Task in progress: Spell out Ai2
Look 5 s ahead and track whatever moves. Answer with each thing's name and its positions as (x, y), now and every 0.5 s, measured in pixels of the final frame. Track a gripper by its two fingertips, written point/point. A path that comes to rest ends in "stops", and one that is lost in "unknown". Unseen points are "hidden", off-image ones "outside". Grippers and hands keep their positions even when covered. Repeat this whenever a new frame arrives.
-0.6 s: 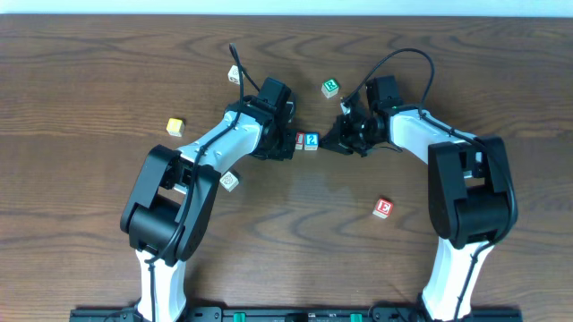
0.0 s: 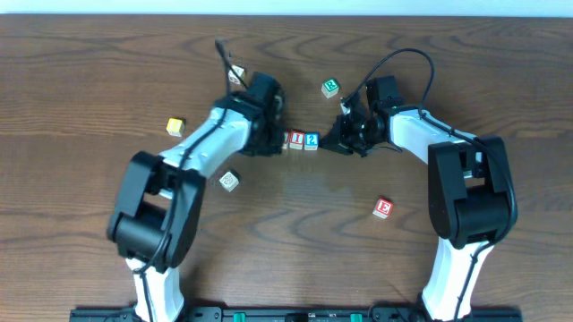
robot's left gripper: (271, 148)/(272, 148) (258, 131)/(259, 131) (264, 133)/(265, 133) (271, 138)/(272, 138) (277, 140)/(278, 140) (261, 143)/(262, 143) (224, 119)/(225, 119) (200, 218)/(205, 218) (181, 223)/(223, 222) (179, 224)/(221, 222) (143, 231)/(194, 239)
robot's right gripper: (321, 145)/(321, 145) (321, 146)/(321, 146) (321, 145)/(321, 145) (321, 144)/(321, 144) (319, 145)/(319, 145) (334, 153)/(334, 153) (404, 129)/(404, 129) (418, 236)/(432, 236) (401, 242)/(446, 249) stops

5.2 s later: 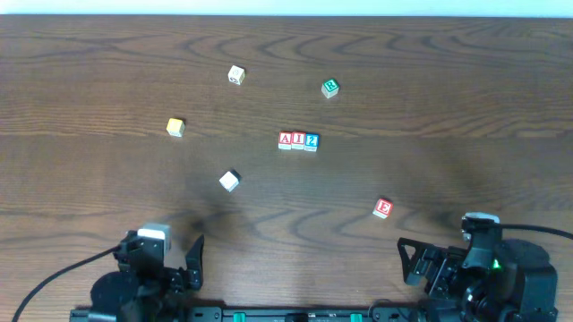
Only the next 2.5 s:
robot's left gripper: (154, 230)/(201, 238) (171, 220)/(213, 224) stops
robot's right gripper: (401, 241)/(445, 249) (401, 241)/(445, 249) (401, 241)/(445, 249) (406, 236)/(452, 243) (398, 221)/(446, 216) (389, 228)/(434, 223)

